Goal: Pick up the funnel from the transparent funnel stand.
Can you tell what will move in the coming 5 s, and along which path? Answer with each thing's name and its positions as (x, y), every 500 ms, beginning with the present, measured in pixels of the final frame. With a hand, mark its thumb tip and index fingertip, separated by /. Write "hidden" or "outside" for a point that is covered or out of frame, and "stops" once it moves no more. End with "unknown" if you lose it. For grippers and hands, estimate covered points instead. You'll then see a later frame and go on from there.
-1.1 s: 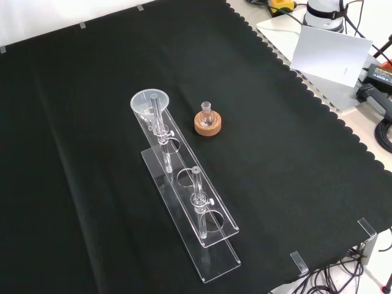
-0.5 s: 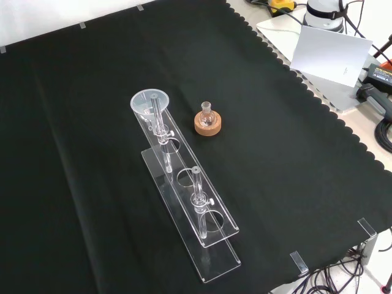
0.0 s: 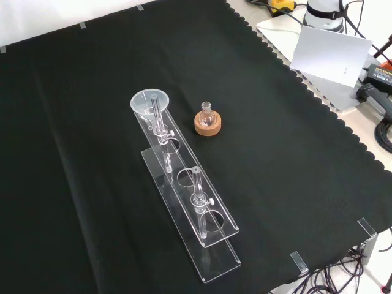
five-fingered robot hand: outside outside outside outside (165, 30)/(116, 25) (171, 51)/(117, 47) (178, 72)/(118, 70) (181, 85)/(120, 85) (183, 94)/(121, 95) (185, 103)/(122, 105) (185, 105)/(122, 109)

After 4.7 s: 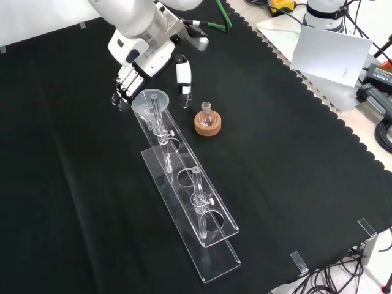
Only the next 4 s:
translucent plastic funnel: (151, 108) (151, 108) (151, 108) (151, 108) (151, 108) (151, 108) (152, 107) (159, 105) (157, 84)
glass tube with stopcock: (162, 132) (162, 132) (162, 132) (162, 132) (162, 132) (162, 132) (163, 132) (170, 130) (170, 130)
five-fingered robot hand: (186, 106)/(123, 109) (185, 105)/(122, 109) (184, 109)/(123, 114) (183, 107)/(122, 112) (182, 108)/(122, 113) (182, 110)/(123, 115) (178, 111)/(125, 118) (179, 113)/(132, 119) (178, 96)/(129, 98)

